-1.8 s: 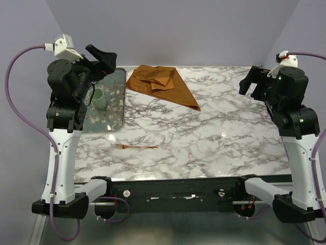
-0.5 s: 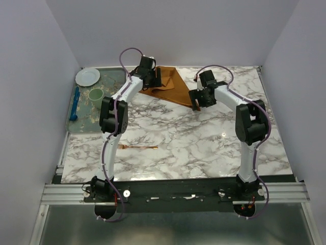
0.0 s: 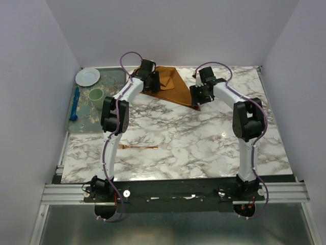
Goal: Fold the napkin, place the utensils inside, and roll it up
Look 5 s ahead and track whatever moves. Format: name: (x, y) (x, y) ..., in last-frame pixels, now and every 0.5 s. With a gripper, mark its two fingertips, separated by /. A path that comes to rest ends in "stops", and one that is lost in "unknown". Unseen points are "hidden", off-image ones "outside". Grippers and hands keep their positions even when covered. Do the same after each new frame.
orange-brown cloth napkin: (162, 86) (169, 94) (174, 109) (171, 118) (168, 117) (168, 117) (169, 118) (169, 116) (161, 96) (155, 89) (172, 109)
robot's left gripper: (150, 90)/(158, 89) (158, 92)/(158, 92) (163, 100)/(163, 100) (172, 117)/(179, 119) (174, 127)/(179, 130) (173, 128)/(178, 131) (175, 126)/(175, 126) (172, 109)/(172, 109) (140, 39)/(140, 39) (106, 3)/(106, 3) (181, 50)/(181, 50)
robot's right gripper: (192, 105)/(200, 104) (195, 110)/(195, 110) (204, 131)/(204, 131) (204, 137)/(204, 137) (204, 139)/(204, 139) (204, 139)/(204, 139) (204, 139)/(204, 139) (206, 135)/(206, 135) (209, 95)/(209, 95) (203, 118)/(203, 118) (240, 117)/(240, 117)

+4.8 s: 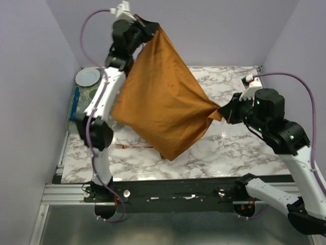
orange-brown cloth napkin: (162, 101) (186, 120) (207, 137) (206, 136) (203, 133) (198, 128) (198, 128) (198, 128) (198, 128) (199, 128) (201, 128)
robot's left gripper: (157, 23)/(157, 23) (189, 76)/(200, 73) (184, 79)/(195, 77) (171, 124)/(177, 124) (163, 113)/(168, 111) (163, 110)/(172, 107) (182, 133)/(191, 134) (182, 140)/(191, 141) (179, 144)/(189, 145) stops
robot's right gripper: (220, 109)/(220, 109) (245, 123)/(259, 127) (229, 117)/(245, 124) (223, 118)/(237, 125) (221, 115)/(236, 121) (223, 115)/(236, 119) (232, 129)/(242, 132) (234, 132)/(238, 134) (235, 133)/(238, 134) (238, 133)/(238, 133) (240, 133)/(240, 133)

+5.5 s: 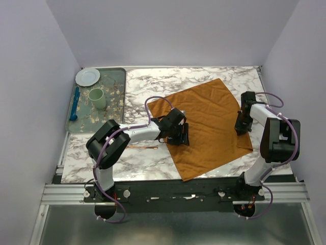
orange-brown cloth napkin: (201, 128) (202, 128) (205, 128) (205, 128) (206, 126) (208, 122) (209, 122) (208, 122) (207, 121) (206, 121) (204, 121)
robot's left gripper: (179, 144)/(189, 144) (179, 144)/(189, 144) (179, 142)/(189, 143) (180, 125)/(190, 125) (181, 131)/(191, 130) (187, 130)/(196, 128) (185, 124)/(195, 122) (169, 110)/(178, 107) (161, 112)/(170, 108) (158, 117)/(166, 112) (157, 118)/(166, 114)
robot's right gripper: (240, 134)/(240, 134) (246, 132)/(246, 132) (261, 118)/(276, 122) (228, 120)/(234, 124) (224, 115)/(230, 119) (223, 106)/(230, 109) (221, 105)/(231, 108) (209, 115)/(220, 117) (205, 118)/(216, 119) (203, 112)/(213, 113) (201, 110)/(212, 110)

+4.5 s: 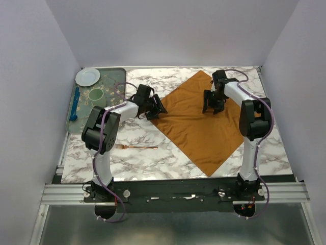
robot's left gripper: (158, 117)/(166, 112) (157, 118)/(166, 113) (157, 122)/(165, 116) (166, 131)/(174, 127) (173, 134)/(182, 130) (170, 137)/(180, 133) (146, 111)/(158, 108) (126, 121)/(139, 116) (124, 120)/(137, 116) stops
robot's right gripper: (203, 112)/(213, 113) (201, 110)/(212, 110) (199, 110)/(209, 111) (190, 107)/(199, 108) (187, 103)/(197, 104) (194, 103)/(205, 102) (188, 123)/(195, 121) (154, 138)/(159, 136) (152, 141)/(156, 139) (154, 146)/(159, 143) (156, 145)/(157, 144)

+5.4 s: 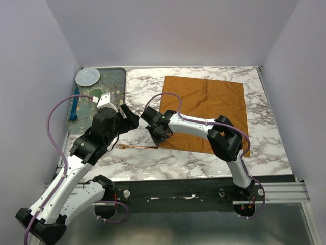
orange-brown cloth napkin: (203, 116) (203, 116) (210, 111) (217, 106) (218, 105) stops
robot's left gripper: (124, 121)/(138, 116) (125, 121)/(140, 117) (140, 113)/(156, 110) (145, 111)/(161, 109) (143, 110)/(158, 108) (143, 110)/(159, 108) (143, 111)/(158, 108) (142, 110)/(158, 107) (142, 110)/(158, 107) (142, 110)/(158, 107) (161, 97)/(171, 94)
robot's right gripper: (157, 144)/(157, 144) (166, 137)/(166, 137) (207, 109)/(207, 109) (224, 90)/(224, 90) (230, 86)/(230, 86) (235, 85)/(235, 85) (236, 84)/(236, 84) (237, 82)/(237, 82) (238, 82)/(238, 82) (237, 82)/(237, 82) (237, 83)/(250, 86)

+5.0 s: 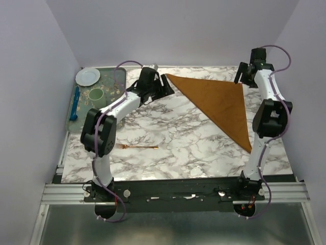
robot's left gripper: (164, 95)/(174, 91) (181, 74)/(181, 74) (169, 78)/(169, 78) (168, 73)/(168, 73) (167, 75)/(167, 75) (167, 75)/(167, 75) (167, 76)/(168, 72) (166, 60)/(173, 52) (101, 102)/(115, 93) (94, 112)/(107, 103) (93, 110)/(106, 100)
robot's right gripper: (235, 84)/(248, 87) (217, 108)/(222, 111) (223, 116)/(227, 120) (242, 135)/(246, 139) (245, 145)/(248, 149) (247, 146)/(250, 151) (249, 144)/(253, 149) (214, 123)/(227, 126) (156, 146)/(162, 135) (138, 151)/(140, 143) (147, 147)/(147, 147)

